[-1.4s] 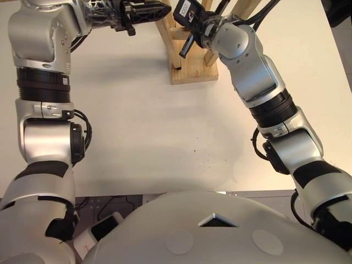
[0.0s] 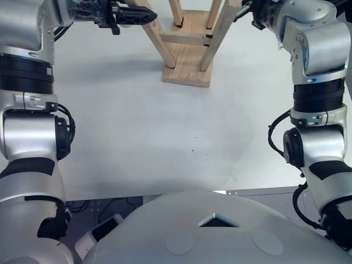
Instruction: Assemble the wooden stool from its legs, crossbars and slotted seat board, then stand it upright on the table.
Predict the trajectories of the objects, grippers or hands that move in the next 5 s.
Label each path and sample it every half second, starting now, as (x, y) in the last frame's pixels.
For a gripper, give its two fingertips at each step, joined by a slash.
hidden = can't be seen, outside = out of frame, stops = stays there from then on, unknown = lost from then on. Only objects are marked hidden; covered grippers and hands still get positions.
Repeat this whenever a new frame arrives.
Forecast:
wooden stool: (190, 28) (182, 34) (175, 36) (173, 40) (172, 39) (166, 48) (164, 54) (167, 54) (170, 54) (174, 51) (175, 50)
left gripper: (157, 14)/(155, 18) (145, 1)/(142, 2) outside (157, 90)/(144, 72) (162, 81)/(151, 70) (150, 81)/(140, 73) (139, 75)/(131, 69) (136, 60)/(130, 57) (134, 46)/(129, 45) (117, 37)/(113, 37) (119, 75)/(112, 63)
right gripper: (229, 0)/(234, 0) (190, 11)/(194, 9) (154, 16)/(162, 12) outside outside (258, 32)/(261, 30) (244, 39)/(247, 37) (222, 49)/(225, 48) (199, 60)/(203, 58) (194, 57)/(199, 57) (235, 74)/(243, 65)

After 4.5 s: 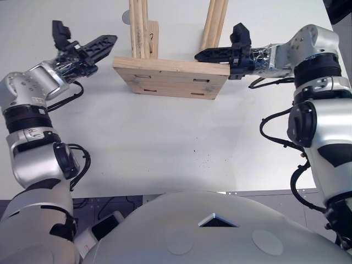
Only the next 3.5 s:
wooden stool: (174, 51) (175, 50) (171, 50) (173, 45) (166, 16) (160, 16) stops
left gripper: (117, 37)/(113, 37) (119, 75)/(112, 63) (135, 81)/(124, 67) (130, 69)/(122, 60) (100, 16)/(91, 18) outside (115, 81)/(104, 84) (108, 69)/(101, 70)
right gripper: (194, 57)/(199, 57) (235, 74)/(243, 65) (214, 91)/(216, 76) (217, 69)/(220, 61) (238, 8)/(234, 23) outside (242, 45)/(249, 44) (237, 60)/(241, 60)

